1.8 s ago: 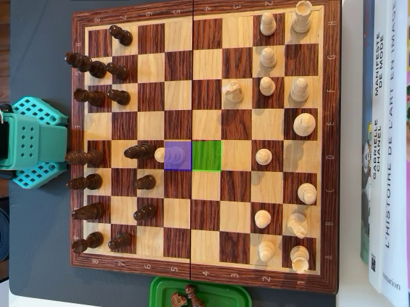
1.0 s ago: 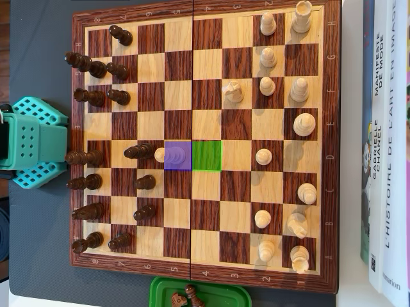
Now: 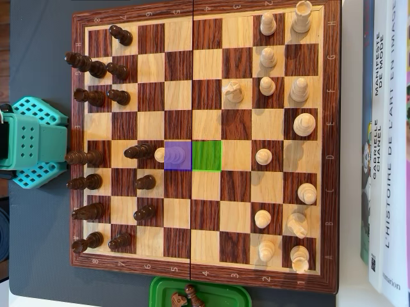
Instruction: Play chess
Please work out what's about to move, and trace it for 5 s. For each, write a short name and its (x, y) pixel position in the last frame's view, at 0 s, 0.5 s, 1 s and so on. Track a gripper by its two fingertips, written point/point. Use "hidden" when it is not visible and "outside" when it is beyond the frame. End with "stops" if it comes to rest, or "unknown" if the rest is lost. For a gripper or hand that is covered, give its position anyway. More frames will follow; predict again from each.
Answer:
gripper: outside outside outside outside outside outside outside outside (106, 131)/(103, 154) (106, 134)/(105, 153) (127, 137)/(127, 155)

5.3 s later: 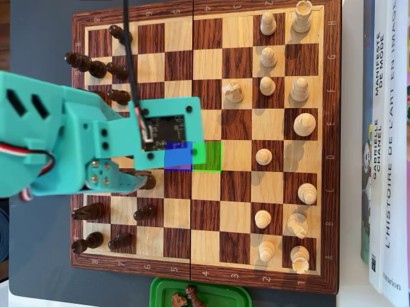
white chess queen: (171, 155) hidden (171, 155) (171, 155) (171, 155) (171, 155) (171, 155) (172, 155) (172, 154) (182, 152) (195, 148)
gripper: (135, 138)/(135, 156) (150, 140)/(150, 156) (157, 141)/(157, 157) (158, 141)/(158, 157) (160, 141)/(160, 157) (164, 141)/(164, 157) (160, 141)/(160, 157) (160, 141)/(160, 147) (161, 141)/(161, 145) (172, 139)/(172, 144) (186, 135)/(186, 140)

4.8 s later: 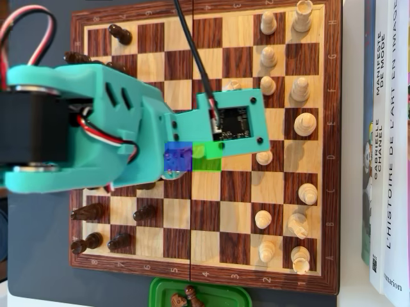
white chess queen: (192, 150) (201, 145) (199, 151) stops
gripper: (181, 135)/(182, 139) (191, 136)/(191, 140) (191, 143)/(191, 147) (191, 145)/(191, 148) (191, 143)/(191, 146) (191, 143)/(192, 150) (192, 138)/(192, 147) (192, 136)/(193, 152) (186, 124)/(187, 143) (193, 88)/(193, 121) outside

